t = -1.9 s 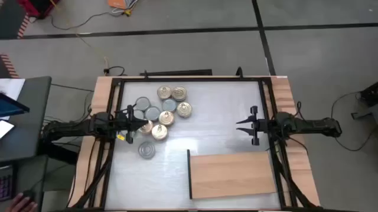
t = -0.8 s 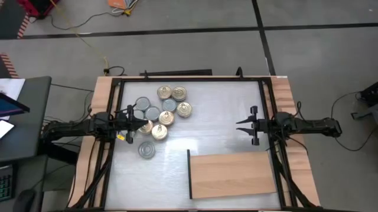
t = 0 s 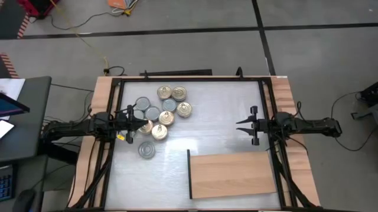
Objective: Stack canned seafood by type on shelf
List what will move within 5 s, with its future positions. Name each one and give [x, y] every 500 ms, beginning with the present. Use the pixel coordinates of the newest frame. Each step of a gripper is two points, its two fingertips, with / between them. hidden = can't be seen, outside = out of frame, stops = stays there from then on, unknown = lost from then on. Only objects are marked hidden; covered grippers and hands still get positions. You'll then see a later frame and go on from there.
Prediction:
seafood can with gold pull-tab lid: [184, 110] [184, 110] [184, 110] [184, 110] [184, 110] [184, 110] [184, 110] [184, 110] [184, 110] [187, 109] [193, 107]
robot's left gripper: [150, 123]/[150, 123] [150, 123]/[150, 123] [149, 119]/[149, 119] [149, 119]/[149, 119] [147, 115]/[147, 115] [148, 115]/[148, 115] [149, 113]/[150, 116] stops
robot's right gripper: [236, 128]/[236, 123] [236, 128]/[236, 123] [237, 127]/[237, 122] [240, 124]/[239, 120] [236, 101]/[238, 98] [216, 97]/[217, 93] [191, 103]/[192, 99] [181, 109]/[182, 103] [188, 106]/[190, 102] [192, 105]/[192, 105] [198, 105]/[198, 105]

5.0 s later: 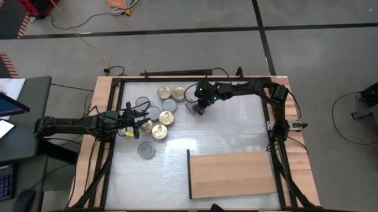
seafood can with gold pull-tab lid: [193, 107] [193, 107] [193, 107] [193, 107] [193, 107] [194, 105] [201, 113] [205, 142] [213, 160] [221, 165] [225, 168]
robot's left gripper: [149, 114]/[151, 118] [149, 114]/[151, 118] [149, 113]/[151, 117] [150, 117]/[151, 121] [150, 117]/[151, 121] [151, 118]/[152, 122] [152, 119]/[152, 123] [154, 117]/[154, 121] [165, 124]/[165, 129] [165, 126]/[165, 131] [164, 128]/[164, 133]
robot's right gripper: [198, 105]/[198, 105] [200, 99]/[201, 98] [192, 111]/[195, 102] [189, 111]/[195, 100] [192, 111]/[197, 102] [194, 109]/[197, 103] [201, 115]/[203, 107] [208, 151]/[207, 142] [215, 163]/[215, 154] [223, 167]/[223, 158] [227, 171]/[227, 161]

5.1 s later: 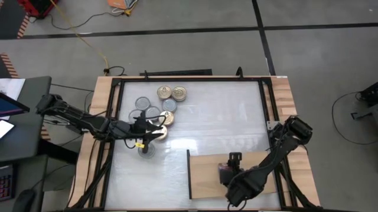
seafood can with gold pull-tab lid: [226, 169] [224, 174] [223, 174] [220, 172] [217, 171] [216, 174] [216, 174] [219, 174] [221, 174] stops
robot's left gripper: [163, 128]/[164, 133] [163, 130]/[164, 134] [163, 131]/[164, 136] [163, 131]/[163, 136] [163, 131]/[163, 136] [163, 131]/[163, 136] [164, 128]/[165, 133] [180, 136]/[179, 144] [198, 152]/[197, 162] [216, 159]/[215, 169] [223, 159]/[222, 175]
robot's right gripper: [227, 172]/[227, 162] [226, 177]/[226, 167] [222, 176]/[223, 166] [222, 175]/[223, 161] [221, 175]/[221, 162] [220, 176]/[219, 164] [216, 178]/[215, 165] [216, 172]/[216, 159] [227, 151]/[230, 138] [239, 131]/[244, 118] [243, 120]/[249, 107]

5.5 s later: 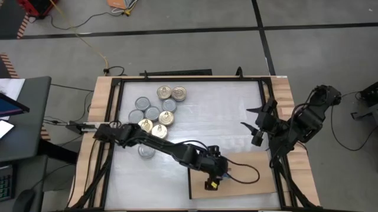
robot's left gripper: [222, 162]/[222, 177] [222, 163]/[221, 178] [225, 164]/[224, 180] [225, 166]/[223, 179] [225, 166]/[221, 173] [229, 176]/[222, 178] [226, 171]/[218, 175] [221, 175]/[213, 179] [221, 175]/[213, 181] [222, 175]/[212, 184] [220, 170]/[209, 178]

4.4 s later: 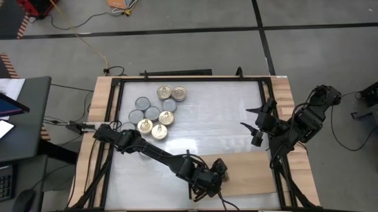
robot's left gripper: [223, 173]/[213, 182] [220, 171]/[209, 179] [233, 168]/[223, 178] [214, 150]/[209, 163] [198, 144]/[195, 155] [173, 133]/[173, 143] [165, 130]/[166, 139] [159, 118]/[162, 126] [157, 117]/[159, 125] [160, 121]/[162, 130] [156, 114]/[159, 122]
robot's right gripper: [241, 122]/[246, 109] [241, 122]/[246, 109] [242, 120]/[248, 108] [240, 128]/[244, 116] [233, 136]/[237, 124] [215, 135]/[218, 123] [186, 121]/[187, 111] [171, 126]/[171, 116] [167, 127]/[166, 117] [171, 110]/[174, 102] [180, 97]/[186, 90]

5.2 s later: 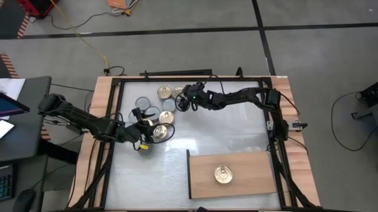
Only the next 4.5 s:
seafood can with gold pull-tab lid: [179, 94] [180, 95] [183, 99] [187, 102] stops
robot's left gripper: [156, 114]/[159, 122] [156, 115]/[160, 123] [156, 115]/[160, 123] [157, 116]/[160, 124] [157, 117]/[160, 126] [158, 117]/[161, 126] [157, 117]/[161, 126] [158, 118]/[161, 126] [158, 117]/[162, 126] [169, 110]/[173, 118]
robot's right gripper: [180, 95]/[186, 88] [185, 100]/[191, 93] [196, 108]/[201, 101] [198, 106]/[203, 97] [195, 111]/[200, 103] [192, 113]/[197, 104] [189, 114]/[193, 104] [185, 113]/[188, 103] [187, 106]/[190, 96] [201, 103]/[204, 93]

